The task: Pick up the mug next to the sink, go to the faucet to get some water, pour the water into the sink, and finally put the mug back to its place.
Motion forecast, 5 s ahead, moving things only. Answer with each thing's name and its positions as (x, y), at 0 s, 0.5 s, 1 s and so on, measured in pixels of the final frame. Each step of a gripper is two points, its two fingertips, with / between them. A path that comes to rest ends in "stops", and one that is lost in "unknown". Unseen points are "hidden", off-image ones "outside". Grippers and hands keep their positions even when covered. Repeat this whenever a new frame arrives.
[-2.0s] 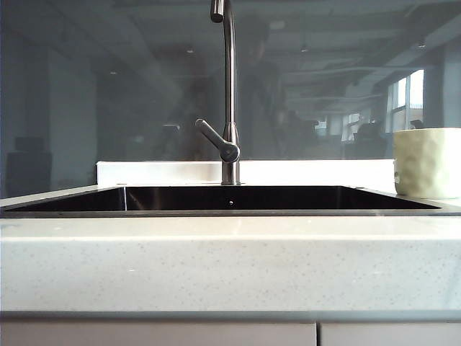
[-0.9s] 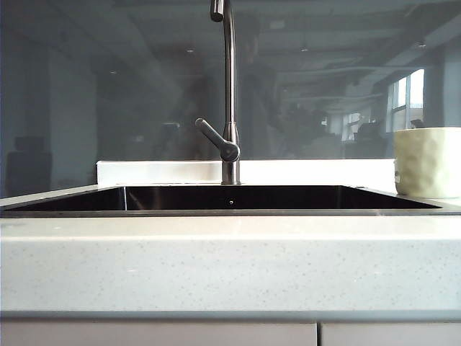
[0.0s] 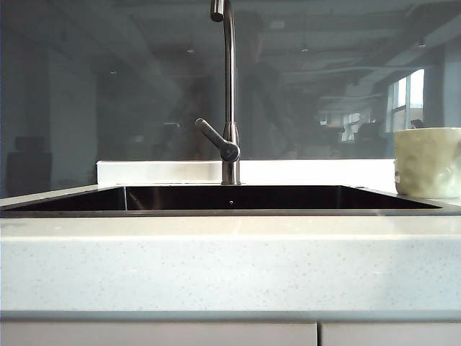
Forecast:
cream ceramic mug: (431, 163) (431, 163) (431, 163) (430, 163) (429, 162) (398, 126) (310, 58) (259, 46) (248, 44) (235, 44) (214, 46)
robot's left gripper: outside outside outside outside outside outside outside (119, 130)/(129, 126) (185, 135)/(195, 127) (204, 121)/(213, 113) (208, 122)/(215, 114)
robot's right gripper: outside outside outside outside outside outside (367, 64)/(368, 65) (297, 42)/(299, 43) (284, 51)/(286, 52) (274, 53)/(276, 54) (255, 51)/(257, 52)

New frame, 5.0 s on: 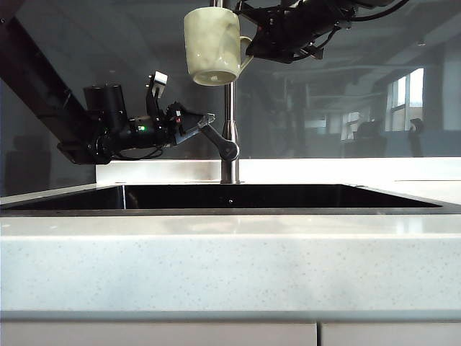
cream ceramic mug: (214, 46) (215, 45) (216, 45) (216, 45) (218, 46) (219, 46) (220, 47) (241, 61) (275, 79) (300, 88) (298, 77)
robot's left gripper: (207, 122)/(215, 114) (211, 127)/(214, 115) (212, 126)/(214, 114) (210, 121)/(215, 114) (203, 122)/(209, 117) (201, 128)/(209, 124) (193, 122)/(206, 120) (196, 106)/(203, 103) (182, 108)/(189, 104) stops
robot's right gripper: (255, 51)/(256, 52) (255, 49)/(257, 50) (256, 46)/(257, 47) (256, 47)/(258, 48) (260, 48)/(261, 49) (259, 48)/(261, 49) (259, 47)/(261, 48) (273, 53)/(275, 53) (294, 51)/(296, 50) (295, 53)/(296, 50) (287, 37)/(288, 35)

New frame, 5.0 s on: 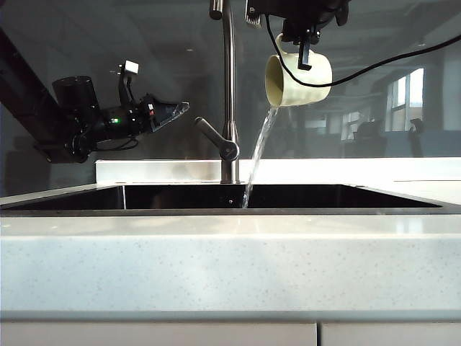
cream ceramic mug: (298, 76) (299, 71) (304, 68) (306, 58) (372, 75) (418, 111) (427, 143) (426, 155) (426, 159) (429, 162) (429, 162)
robot's left gripper: (182, 108)/(189, 103) (183, 108)/(189, 103) (183, 109)/(189, 103) (182, 109)/(189, 102) (182, 109)/(188, 102) (183, 109)/(189, 102) (183, 109)/(189, 102) (183, 109)/(189, 102) (183, 109)/(189, 102) (183, 109)/(189, 102) (183, 96)/(184, 94)
robot's right gripper: (287, 37)/(287, 35) (286, 31)/(286, 28) (296, 30)/(297, 27) (340, 37)/(342, 37) (421, 53)/(424, 53) outside outside outside outside outside outside

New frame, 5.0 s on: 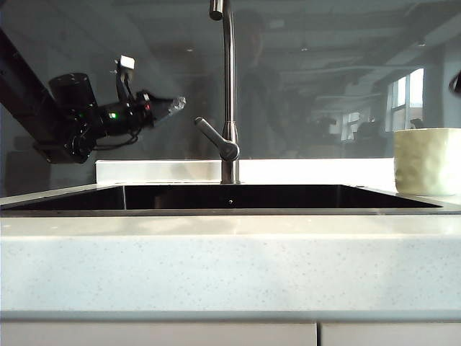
robot's left gripper: (183, 103)/(186, 98) (170, 24)/(170, 23) outside outside outside outside outside outside outside outside outside

